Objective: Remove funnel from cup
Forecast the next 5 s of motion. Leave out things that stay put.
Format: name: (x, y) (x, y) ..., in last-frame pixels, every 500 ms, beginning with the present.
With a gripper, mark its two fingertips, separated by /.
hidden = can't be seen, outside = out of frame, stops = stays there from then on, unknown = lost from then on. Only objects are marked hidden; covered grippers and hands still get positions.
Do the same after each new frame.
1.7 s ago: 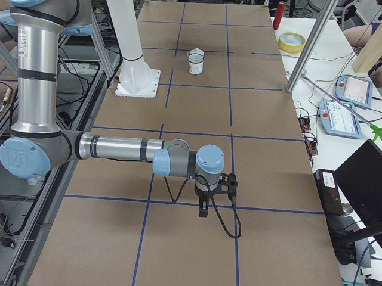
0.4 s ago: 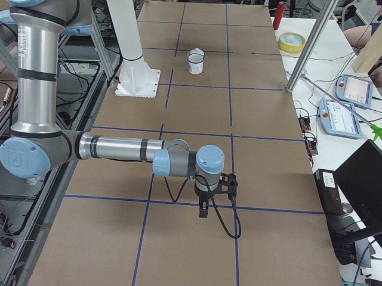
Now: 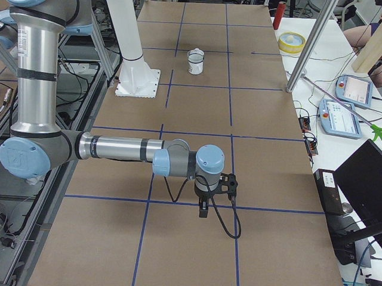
clear glass funnel: (195, 57) (195, 57) (195, 57) (195, 57) (195, 57) (195, 57) (195, 57) (195, 57) (195, 54) (200, 49) (216, 48)
robot's left gripper: outside outside/(217, 0) (221, 11)/(225, 14) (209, 34)/(216, 38) (196, 46)/(203, 52) (195, 53)/(201, 59) (195, 57)/(201, 63) (195, 61)/(199, 65) (196, 62)/(197, 63) (200, 52)/(201, 52) (215, 42)/(216, 42)

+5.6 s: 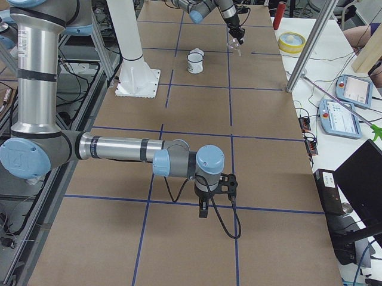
clear glass funnel: (234, 45) (246, 50) (247, 56) (246, 62) stops
robot's left gripper: (241, 46)/(241, 46) (252, 48)/(252, 48) (252, 53)/(253, 53) (249, 58)/(249, 58) (247, 59)/(248, 58) (239, 57)/(246, 54) (222, 46)/(229, 48) (208, 44)/(214, 48) (196, 50)/(201, 55) (191, 49)/(197, 54) (191, 50)/(196, 54)

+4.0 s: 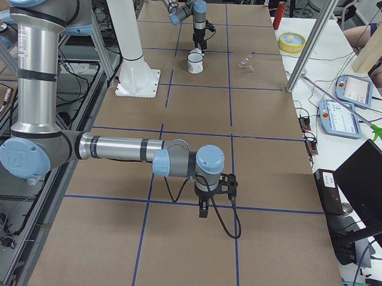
white lid with knob: (196, 53) (196, 53) (196, 53) (196, 53) (197, 53) (197, 53) (198, 51) (201, 47) (204, 42) (203, 44) (198, 51)
robot's left gripper: (195, 50)/(201, 55) (191, 49)/(197, 54) (191, 50)/(196, 54) (192, 50)/(196, 55) (192, 52)/(195, 55) (194, 51)/(197, 54) (195, 50)/(198, 53) (196, 51)/(198, 53) (199, 43)/(202, 45) (203, 40)/(206, 42) (195, 50)/(198, 52)

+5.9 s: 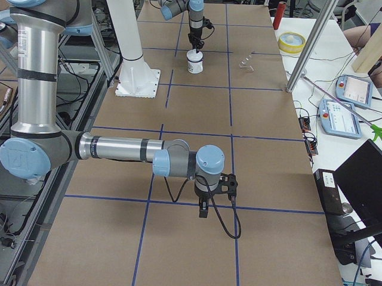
robot's left gripper: (193, 52)/(196, 55) (193, 53)/(196, 55) (193, 53)/(196, 56) (192, 53)/(196, 56) (192, 51)/(197, 55) (201, 41)/(205, 45) (218, 17)/(221, 22) outside outside outside outside

